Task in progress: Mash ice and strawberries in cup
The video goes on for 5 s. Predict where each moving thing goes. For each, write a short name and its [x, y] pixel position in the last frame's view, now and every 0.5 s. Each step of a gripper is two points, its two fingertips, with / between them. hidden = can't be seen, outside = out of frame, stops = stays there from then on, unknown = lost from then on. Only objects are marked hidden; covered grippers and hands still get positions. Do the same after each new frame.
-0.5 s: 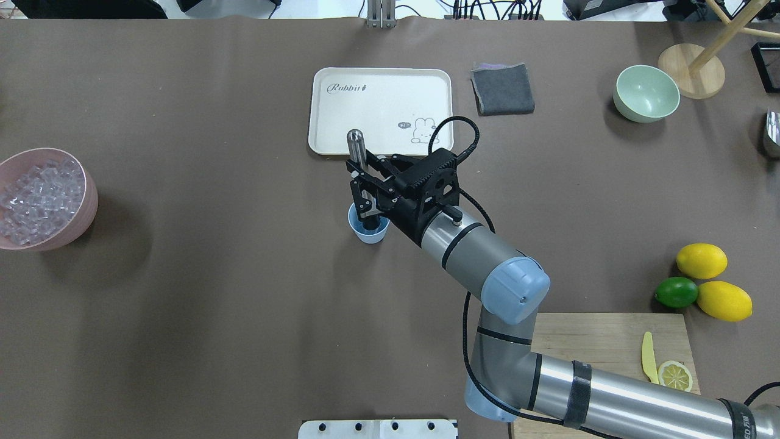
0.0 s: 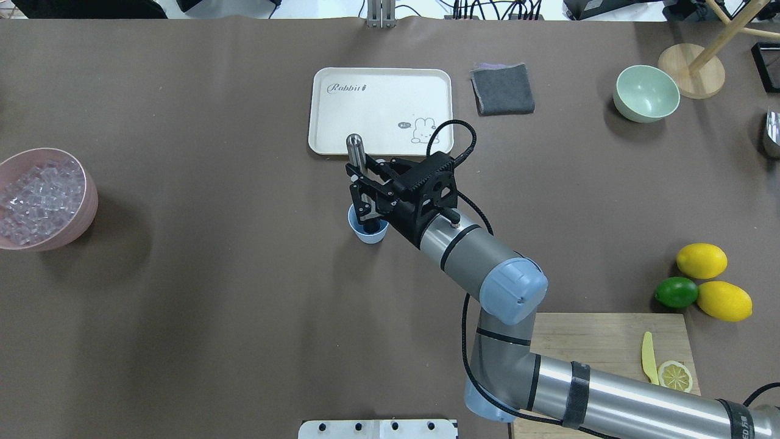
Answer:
steel muddler with black tip: [363, 184] [363, 182] [362, 181] [362, 180] [361, 178] [361, 139] [419, 108] [523, 99] [584, 136] [611, 174] [624, 187]
robot's right gripper: [345, 165]/[358, 157] [338, 152]/[352, 144] [342, 154]/[355, 146] [344, 161]/[358, 152] [344, 161]/[357, 153] [331, 115]/[346, 106] [389, 65]/[404, 60] [520, 62]/[533, 59] [570, 119]/[583, 118] [589, 155]/[601, 155] [608, 172]/[621, 172]

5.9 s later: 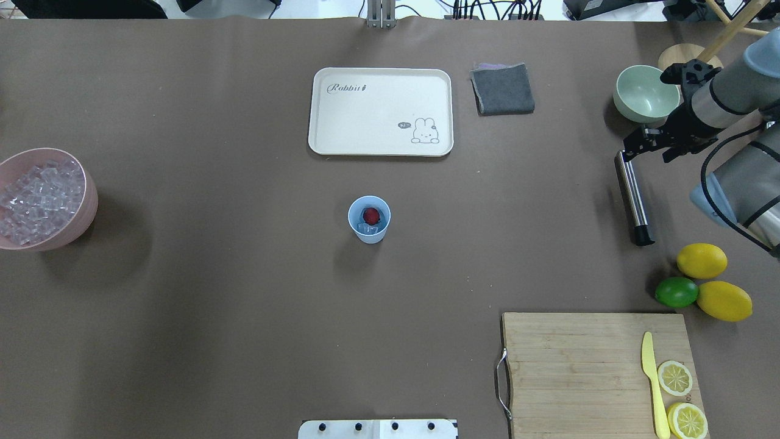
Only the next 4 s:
robot's right gripper: [623, 160]/[659, 160] [684, 130]/[725, 132] [774, 137]/outside outside outside outside outside outside outside

